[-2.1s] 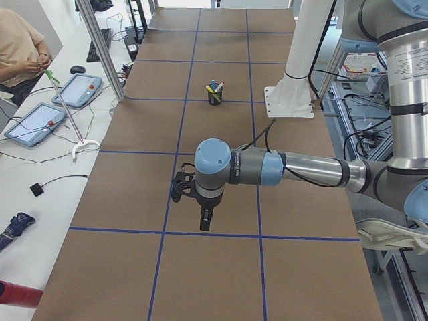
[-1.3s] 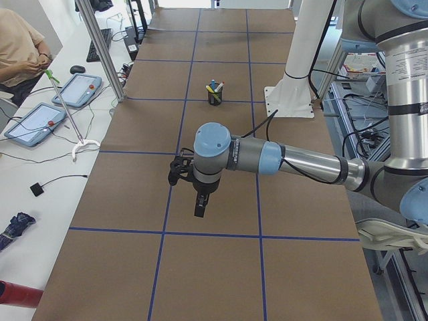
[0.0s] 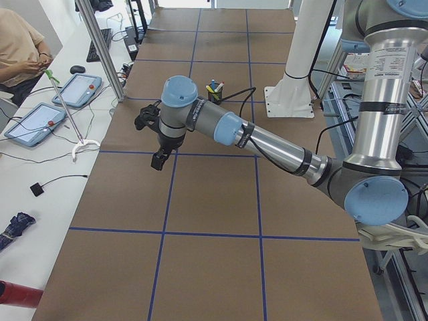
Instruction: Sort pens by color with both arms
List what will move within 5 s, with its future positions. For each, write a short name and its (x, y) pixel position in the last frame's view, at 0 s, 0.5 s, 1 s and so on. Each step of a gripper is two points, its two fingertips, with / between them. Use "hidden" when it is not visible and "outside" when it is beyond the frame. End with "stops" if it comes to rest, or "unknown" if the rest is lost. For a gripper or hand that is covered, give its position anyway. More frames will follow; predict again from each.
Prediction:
robot's left gripper: (158, 166)/(173, 148) (161, 151)/(176, 134) (170, 138)/(180, 121) (176, 133)/(182, 117) (179, 127)/(185, 111) stops
robot's right gripper: (208, 3)/outside (201, 1)/outside (199, 7)/(197, 2) (195, 18)/(195, 14) (197, 38)/(198, 33) (207, 55)/(206, 48) (215, 72)/(213, 65) (216, 81)/(215, 76) (215, 84)/(213, 80) stops

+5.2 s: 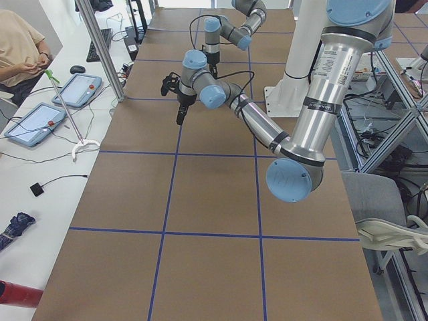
blue pen: hidden hidden hidden (208, 65) (191, 63) (176, 62) (167, 65) (167, 70) (170, 74) (170, 77) (171, 78)
robot's right gripper: (214, 85)/(213, 83) (214, 84)/(214, 82) (216, 76)/(216, 75) (209, 63)/(209, 62) (192, 56)/(193, 54) (176, 60)/(177, 58) (168, 65)/(169, 63) (173, 71)/(174, 69) (175, 72)/(176, 71) (175, 75)/(177, 71) (175, 77)/(180, 70)

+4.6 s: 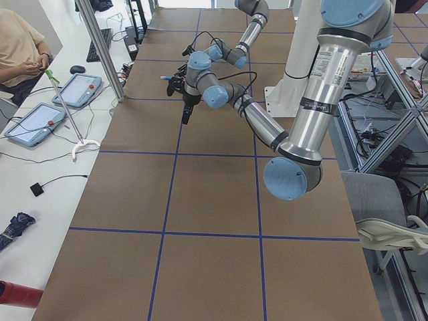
robot's left gripper: (185, 123)/(190, 109) (186, 122)/(191, 108) (195, 111)/(197, 98) (211, 96)/(210, 84) (225, 84)/(223, 73) (226, 82)/(225, 73) (224, 85)/(224, 79) (223, 86)/(223, 81) (223, 87)/(223, 82) (223, 86)/(223, 84) (224, 83)/(224, 81)
robot's right gripper: (175, 76)/(178, 71) (175, 76)/(180, 69) (177, 65)/(181, 57) (182, 52)/(184, 45) (184, 42)/(185, 35) stops

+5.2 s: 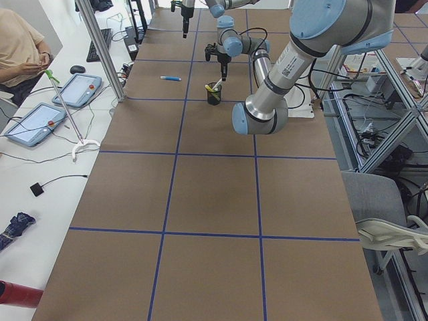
white marker with red cap: (215, 88) (210, 79) (205, 70) (191, 69) (176, 71) (162, 77) (161, 83) (163, 87) stops
robot's left gripper: (224, 80)/(224, 78) (222, 71)/(222, 69) (216, 67)/(216, 65) (204, 68)/(205, 66) (186, 72)/(187, 70) (171, 77)/(172, 75) (168, 82)/(168, 80) (170, 78)/(171, 75) (171, 77)/(173, 73) (174, 68)/(179, 59) (183, 60)/(188, 52)

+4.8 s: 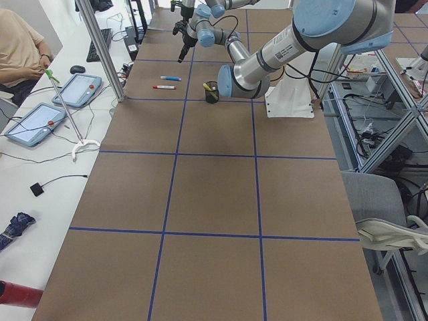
robot's left gripper: (179, 63)/(183, 54) (184, 60)/(189, 53) (177, 79)/(186, 71) (166, 97)/(178, 89) (163, 102)/(176, 94) (163, 99)/(175, 92) stops
robot's right gripper: (184, 39)/(184, 32) (185, 44)/(185, 38) (186, 54)/(190, 48) (194, 63)/(201, 55) (203, 73)/(210, 65) (207, 85)/(213, 76) (209, 91)/(212, 86) (211, 91)/(214, 86) (213, 92)/(216, 87) stops

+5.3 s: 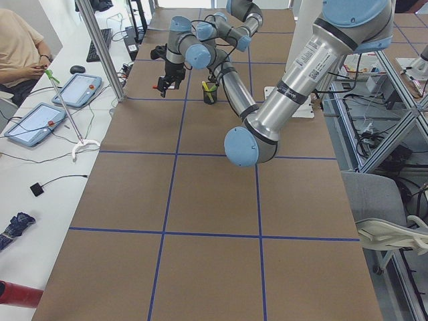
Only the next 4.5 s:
green highlighter: (211, 92) (213, 84) hidden hidden hidden hidden hidden (157, 96) stops
robot's left gripper: (163, 97)/(176, 89) (164, 97)/(177, 90) (164, 98)/(177, 91) (165, 99)/(178, 92) (167, 102)/(179, 94) (168, 104)/(179, 95) (168, 104)/(179, 95) (169, 104)/(180, 95) (176, 98)/(185, 89) (192, 90)/(196, 79)
robot's right gripper: (218, 85)/(220, 83) (221, 72)/(222, 70) (214, 62)/(215, 60) (200, 62)/(201, 60) (180, 78)/(180, 76) (165, 87)/(166, 85) (162, 90)/(163, 88) (161, 90)/(164, 83) (160, 79)/(164, 72) (167, 59)/(169, 52)

